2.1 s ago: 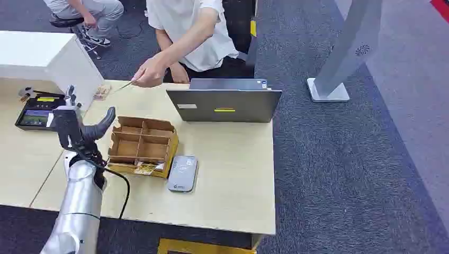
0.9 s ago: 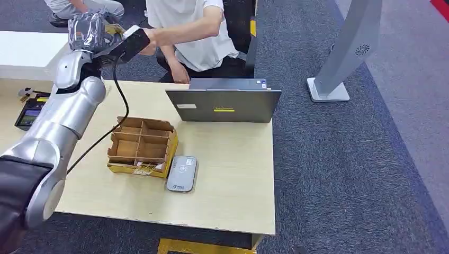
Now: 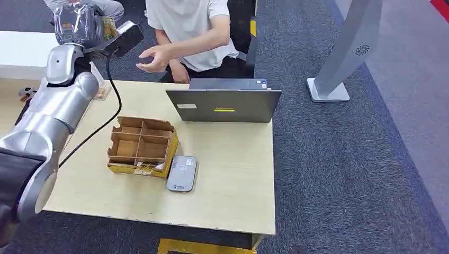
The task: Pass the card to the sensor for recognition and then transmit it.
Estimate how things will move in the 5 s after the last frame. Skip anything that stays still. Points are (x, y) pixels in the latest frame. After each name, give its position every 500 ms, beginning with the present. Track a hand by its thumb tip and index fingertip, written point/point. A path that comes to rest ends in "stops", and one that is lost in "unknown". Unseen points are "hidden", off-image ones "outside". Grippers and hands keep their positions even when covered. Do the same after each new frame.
yellow printed card: (107, 28) (111, 29) (173, 69) (187, 97) (191, 106) (192, 130) (184, 189) (179, 230) (197, 230) (216, 230) (216, 230)
five-fingered robot hand: (105, 29)/(99, 14) (108, 28)/(105, 15) (173, 65)/(170, 49) (185, 91)/(187, 76) (189, 98)/(193, 84) (192, 123)/(195, 109) (192, 162)/(194, 150) (187, 170)/(189, 160) (184, 172)/(187, 163) (182, 173)/(185, 165) (136, 126)/(131, 96)
human hand on the left: (187, 77)/(186, 83) (187, 77)/(186, 83) (191, 73)/(191, 79) (194, 71)/(191, 77) (195, 70)/(190, 77) (195, 70)/(189, 78) (194, 70)/(189, 80) (193, 71)/(189, 80) (189, 74)/(187, 82) (185, 76)/(186, 83) (185, 76)/(185, 83)
human hand on the right: (140, 57)/(137, 65) (164, 53)/(164, 58) (194, 75)/(198, 79) (191, 75)/(196, 79) (191, 75)/(195, 79) (190, 76)/(194, 79) (189, 76)/(193, 80) (174, 79)/(177, 83) (136, 84)/(136, 90) (98, 90)/(95, 97) (101, 88)/(98, 93)

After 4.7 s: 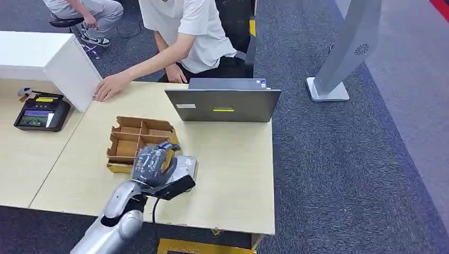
tan printed card: (102, 92) (103, 91) (100, 75) (79, 51) (84, 65) (95, 67) (100, 69) (105, 70) (119, 75) (151, 96) (169, 112)
five-fingered robot hand: (174, 161)/(178, 147) (111, 103)/(99, 61) (81, 76)/(62, 21) (81, 76)/(62, 22) (81, 76)/(62, 22) (93, 71)/(88, 55) (100, 70)/(96, 60) (106, 71)/(100, 60) (120, 76)/(117, 66) (150, 98)/(151, 90) (166, 114)/(169, 108)
human hand on the left: (185, 76)/(186, 83) (185, 76)/(185, 83) (184, 76)/(184, 83) (184, 76)/(184, 83) (184, 76)/(184, 83) (185, 76)/(186, 83) (186, 76)/(187, 82) (186, 75)/(187, 82) (189, 69)/(188, 77) stops
human hand on the right: (98, 90)/(95, 98) (103, 86)/(100, 90) (107, 73)/(109, 77) (90, 51)/(88, 55) (93, 62)/(93, 68) (103, 66)/(105, 72) (139, 66)/(140, 71) (180, 65)/(182, 69) (185, 63)/(187, 69) stops

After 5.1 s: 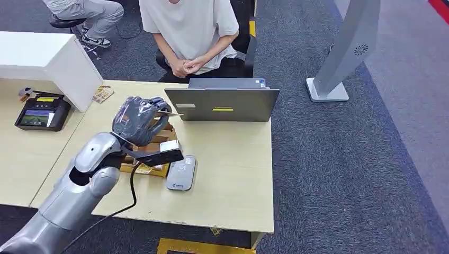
tan printed card: (170, 114) (177, 139) (182, 156) (181, 161) (178, 156) (176, 149) (171, 138) (155, 110) (140, 83) (134, 61) (168, 63)
five-fingered robot hand: (166, 116)/(170, 109) (175, 140)/(179, 133) (180, 157)/(184, 150) (179, 162)/(183, 155) (177, 158)/(181, 151) (174, 151)/(178, 144) (169, 141)/(172, 133) (154, 113)/(156, 105) (140, 86)/(140, 77) (129, 66)/(127, 53) (133, 73)/(126, 44)
human hand on the left: (189, 68)/(186, 76) (189, 68)/(187, 76) (189, 69)/(187, 77) (189, 69)/(187, 77) (189, 69)/(187, 78) (190, 69)/(188, 78) (190, 70)/(189, 79) (189, 72)/(188, 80) (188, 74)/(187, 81) (188, 74)/(188, 82) (195, 71)/(196, 79)
human hand on the right: (184, 65)/(187, 71) (184, 66)/(187, 72) (184, 67)/(187, 72) (184, 67)/(187, 72) (185, 67)/(188, 72) (185, 67)/(188, 73) (182, 67)/(184, 72) (165, 63)/(165, 69) (148, 60)/(146, 65) (140, 58)/(138, 64) (172, 63)/(173, 70)

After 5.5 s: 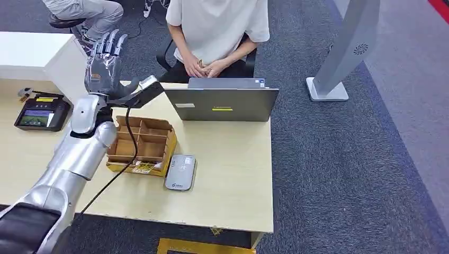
five-fingered robot hand: (136, 79)/(126, 35) (148, 133)/(145, 93) (152, 173)/(154, 137) (151, 190)/(158, 155) (149, 195)/(157, 161) (141, 196)/(146, 161) (133, 191)/(133, 155) (132, 188)/(130, 152) (130, 185)/(128, 149) (131, 181)/(129, 146) (136, 176)/(133, 140)
human hand on the left: (203, 68)/(204, 76) (210, 69)/(208, 77) (209, 70)/(208, 77) (200, 71)/(198, 79) (196, 72)/(194, 80) stops
human hand on the right: (203, 69)/(207, 76) (209, 72)/(214, 77) (206, 73)/(213, 78) (198, 72)/(206, 78) (193, 72)/(200, 78) stops

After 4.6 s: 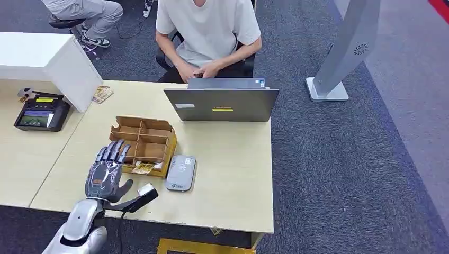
five-fingered robot hand: (131, 180)/(129, 145) (137, 175)/(134, 139) (139, 175)/(137, 139) (142, 176)/(140, 140) (144, 176)/(143, 140) (147, 175)/(146, 140) (150, 175)/(148, 139) (151, 174)/(149, 138) stops

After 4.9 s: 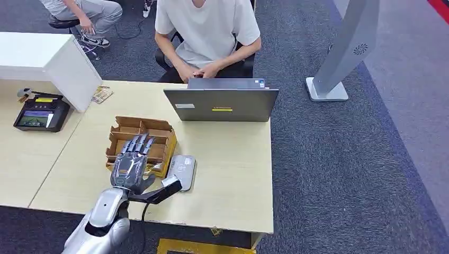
yellow printed card: (144, 168) (144, 168) (144, 168) (144, 168) (144, 168) (144, 168) (143, 165) (143, 165) (143, 165) (140, 150) (134, 125)
five-fingered robot hand: (154, 175)/(153, 138) (152, 177)/(151, 140) (149, 177)/(148, 141) (147, 177)/(146, 141) (146, 176)/(146, 142) (144, 173)/(145, 150) (141, 168)/(143, 158) (141, 168)/(143, 158) (141, 168)/(142, 158) (135, 147)/(133, 138) (123, 119)/(130, 114)
human hand on the right: (194, 73)/(201, 78) (194, 73)/(201, 78) (194, 73)/(201, 78) (194, 74)/(201, 78) (194, 74)/(201, 78) (194, 74)/(202, 79) (193, 71)/(200, 77) (189, 57)/(192, 68) (167, 63)/(164, 73) (159, 75)/(161, 90) (155, 77)/(148, 96)

